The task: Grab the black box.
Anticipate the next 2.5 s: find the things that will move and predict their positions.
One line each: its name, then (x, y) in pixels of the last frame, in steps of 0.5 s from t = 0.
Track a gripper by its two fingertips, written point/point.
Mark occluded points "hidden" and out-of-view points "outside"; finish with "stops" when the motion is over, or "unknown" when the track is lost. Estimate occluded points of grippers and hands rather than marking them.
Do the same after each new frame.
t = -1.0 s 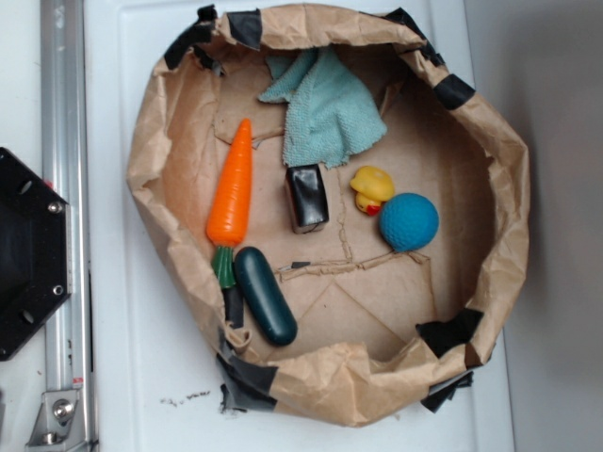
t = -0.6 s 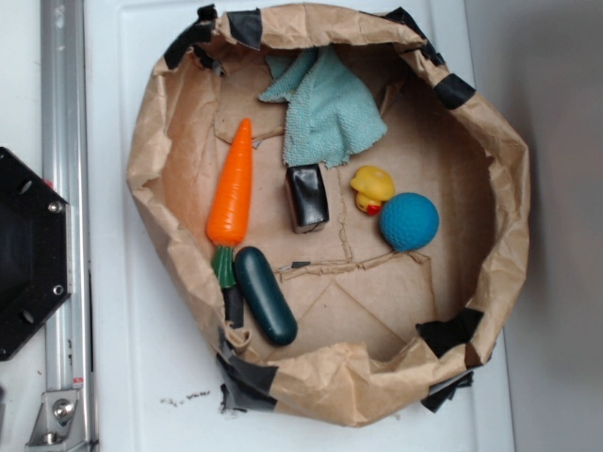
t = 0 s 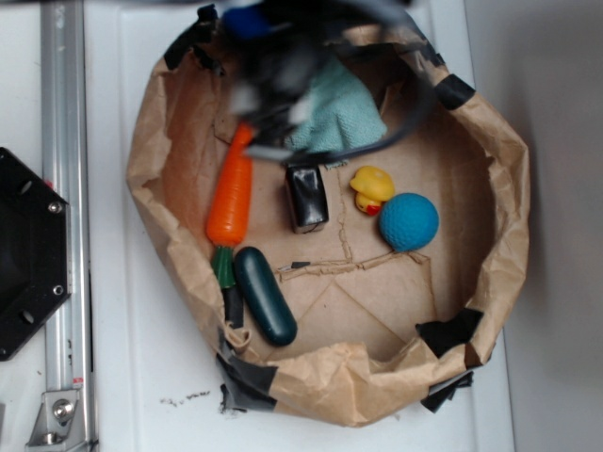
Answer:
yellow rubber duck: (372, 189) (372, 189) (375, 192) (379, 194) hidden (351, 202)
blue ball: (409, 222) (409, 222) (409, 224) (413, 223) (429, 205) hidden
dark green toy cucumber: (265, 296) (265, 296) (265, 296) (267, 298) (272, 309) (272, 309)
robot gripper: (287, 66)/(339, 38) (253, 139)/(317, 115) (256, 187)/(317, 164) (286, 216)/(343, 195) (292, 221)/(339, 203) (334, 179)/(375, 162)

